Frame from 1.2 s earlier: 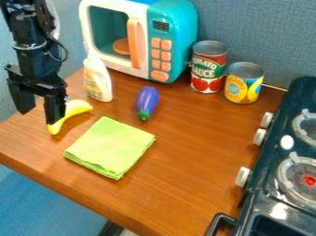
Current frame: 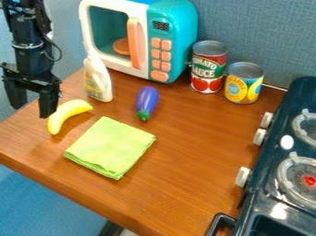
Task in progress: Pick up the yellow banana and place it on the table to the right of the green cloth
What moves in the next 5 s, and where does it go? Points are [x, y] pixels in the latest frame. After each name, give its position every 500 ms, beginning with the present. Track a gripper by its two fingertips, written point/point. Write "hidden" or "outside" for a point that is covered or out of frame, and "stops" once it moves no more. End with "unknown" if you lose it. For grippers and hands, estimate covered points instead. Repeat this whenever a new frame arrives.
yellow banana: [67, 113] [67, 113] [67, 113] [62, 99] [57, 84] [114, 76] [157, 94] [173, 103] [177, 123] [176, 142] [175, 151]
black robot gripper: [19, 107]/[46, 116] [36, 109]/[61, 117] [41, 117]/[67, 125] [37, 109]/[60, 115] [33, 101]/[53, 104] [89, 91]/[109, 95] [132, 106]/[152, 112] [147, 114]/[166, 121] [153, 134]/[172, 141] [152, 153]/[171, 161] [149, 162]/[171, 170]

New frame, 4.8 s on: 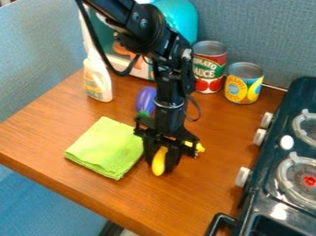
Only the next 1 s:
black robot gripper: [150, 165]/[168, 172] [148, 157]/[175, 168] [116, 111]/[150, 122]

